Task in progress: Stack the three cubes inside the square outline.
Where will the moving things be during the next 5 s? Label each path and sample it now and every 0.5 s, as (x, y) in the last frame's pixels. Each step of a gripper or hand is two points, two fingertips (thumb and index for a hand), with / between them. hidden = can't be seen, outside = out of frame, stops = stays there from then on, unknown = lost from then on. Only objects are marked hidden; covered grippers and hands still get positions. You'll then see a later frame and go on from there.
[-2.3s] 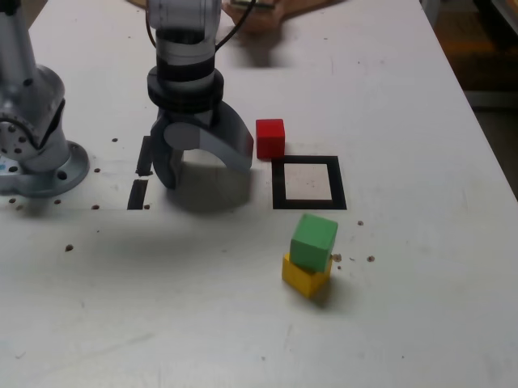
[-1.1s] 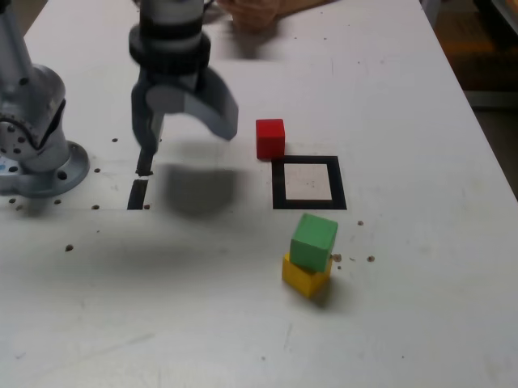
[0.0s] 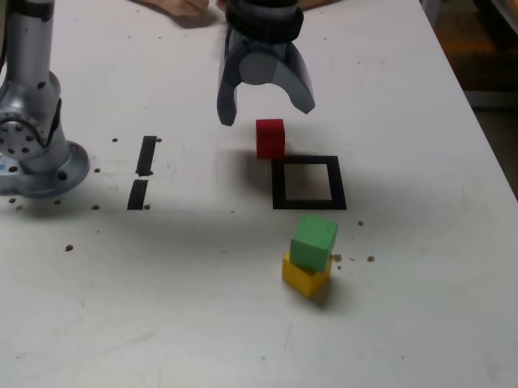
red cube: (270, 139) (270, 139) (270, 139) (270, 140) (265, 128) (270, 133) (284, 156) (297, 180) (303, 189) stops
hand on the left: (206, 2)/(200, 11) (208, 3)/(203, 12) (210, 4)/(205, 13) (210, 4)/(206, 13) (210, 4)/(206, 13) (210, 3)/(205, 12) (209, 2)/(204, 10) (208, 1)/(203, 9) (205, 1)/(197, 19) (206, 4)/(197, 25) (213, 9)/(205, 29)
hand on the right: (219, 3)/(232, 16) (220, 3)/(234, 16) (221, 4)/(236, 17) (221, 4)/(237, 18) (220, 4)/(237, 17) (220, 4)/(235, 16) (219, 3)/(232, 15) (219, 3)/(229, 13) (218, 2)/(219, 13) outside (215, 2)/(220, 15)
gripper: (298, 131)/(230, 116) (302, 146)/(239, 129) (300, 157)/(245, 141) (269, 155)/(255, 151) (247, 142)/(236, 138) (265, 143)/(253, 140) (292, 191)/(279, 187) (323, 205)/(278, 192) (340, 193)/(275, 172) (317, 127)/(239, 108) (305, 159)/(231, 139)

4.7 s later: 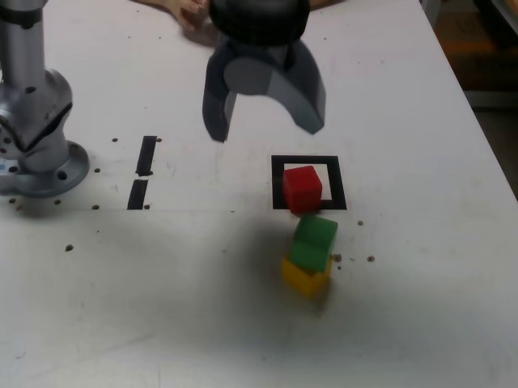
red cube: (303, 189) (303, 189) (306, 190) (308, 191) (305, 176) (302, 162) (303, 170) stops
hand on the left: (208, 5)/(201, 24) (216, 11)/(208, 32) (221, 11)/(212, 29) (225, 11)/(217, 26) (225, 11)/(217, 26) (225, 11)/(218, 26) (225, 11)/(218, 26) (225, 11)/(218, 26) (226, 11)/(218, 26) (221, 12)/(215, 28) (221, 11)/(216, 26)
hand on the right: outside (215, 2)/(220, 15) (210, 2)/(221, 14) (206, 2)/(223, 14) (205, 2)/(223, 14) (204, 2)/(223, 14) (204, 2)/(223, 14) (205, 2)/(223, 14) (206, 2)/(224, 14) outside (204, 1)/(223, 13)
gripper: (308, 146)/(230, 127) (317, 162)/(249, 144) (333, 195)/(273, 180) (319, 210)/(286, 203) (289, 191)/(283, 190) (292, 172)/(285, 171) (303, 187)/(284, 183) (327, 193)/(285, 185) (339, 167)/(271, 155) (326, 135)/(244, 119) (337, 208)/(252, 177)

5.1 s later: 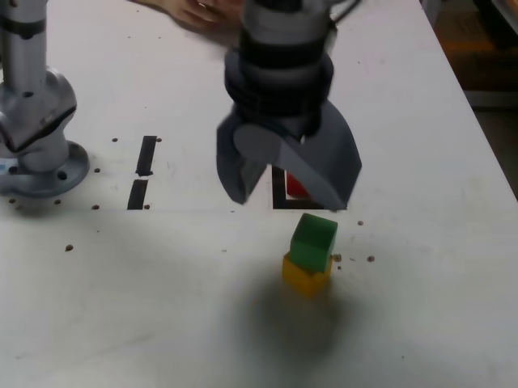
green cube: (313, 242) (313, 242) (313, 242) (313, 242) hidden hidden (234, 233) (201, 261) (193, 258) (189, 253) (189, 253)
yellow cube: (307, 269) (307, 269) (307, 269) (305, 268) (300, 265) (298, 263) stops
hand on the left: (221, 11)/(216, 25) (223, 11)/(217, 25) (222, 11)/(217, 25) (219, 11)/(213, 25) (210, 10)/(202, 24) (209, 8)/(202, 21) (207, 7)/(201, 18) (201, 8)/(195, 21) stops
gripper: (339, 221)/(255, 188) (358, 274)/(278, 236) (320, 291)/(270, 264) (297, 275)/(296, 274) (280, 263)/(280, 263) (271, 224)/(271, 224) (202, 261)/(202, 261) (200, 304)/(175, 292) (194, 307)/(155, 288) (229, 293)/(158, 262) (315, 236)/(225, 208)

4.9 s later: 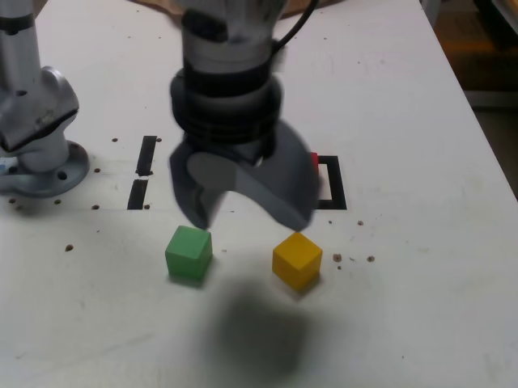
yellow cube: (297, 261) (297, 261) (301, 265) (305, 269) (305, 271) (295, 266) (285, 158) (295, 154) (306, 150) (301, 153) (296, 150)
hand on the left: (197, 6)/(191, 21) (201, 8)/(196, 26) (205, 7)/(200, 22) (209, 6)/(204, 18) (213, 6)/(208, 17) (216, 6)/(209, 18) stops
gripper: (308, 236)/(218, 208) (305, 264)/(235, 213) (309, 306)/(253, 248) (306, 289)/(281, 268) (291, 277)/(290, 275) (283, 269)/(281, 268) (277, 172)/(275, 171) (299, 138)/(297, 137) (305, 169)/(298, 168) (314, 177)/(293, 173) (329, 178)/(286, 170)

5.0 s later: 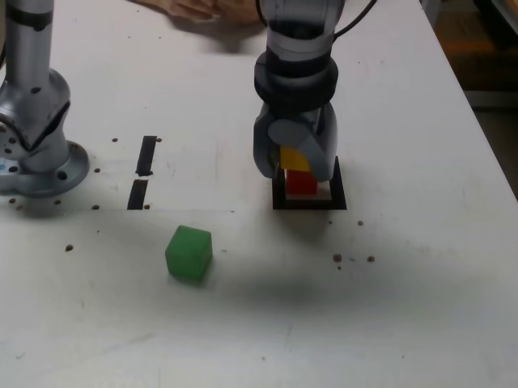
green cube: (189, 253) (189, 253) (189, 253) (189, 253) (189, 253) (189, 253) (189, 256) (189, 258) (200, 215) (253, 151) (285, 120)
hand on the right: (217, 2)/(224, 15) (217, 2)/(224, 15) (217, 3)/(226, 17) (214, 3)/(226, 17) (206, 3)/(221, 15) (206, 2)/(223, 15) (209, 2)/(224, 15) (212, 3)/(225, 17) (216, 4)/(229, 19) outside outside
gripper: (329, 178)/(286, 170) (354, 182)/(288, 170) (309, 126)/(236, 111) (232, 172)/(162, 149) (225, 231)/(156, 212) (240, 264)/(172, 243) (229, 280)/(176, 261) (183, 275)/(183, 275) (189, 217)/(188, 217) (246, 152)/(245, 152) (281, 130)/(279, 129)

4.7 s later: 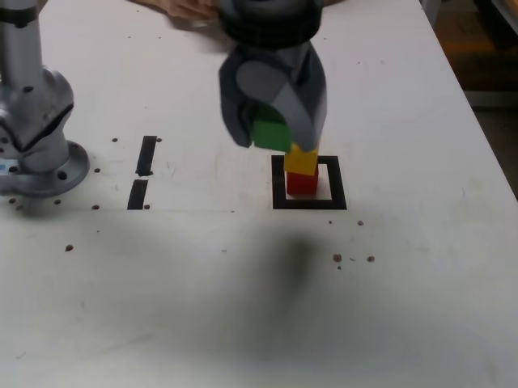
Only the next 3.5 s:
green cube: (274, 125) (293, 116) (304, 114) (304, 120) (304, 124) stops
gripper: (264, 137)/(263, 137) (290, 127)/(289, 126) (306, 127)/(292, 125) (333, 136)/(304, 133) (342, 144)/(293, 136) (359, 138)/(290, 128) (271, 107)/(200, 96) (208, 165)/(140, 149)

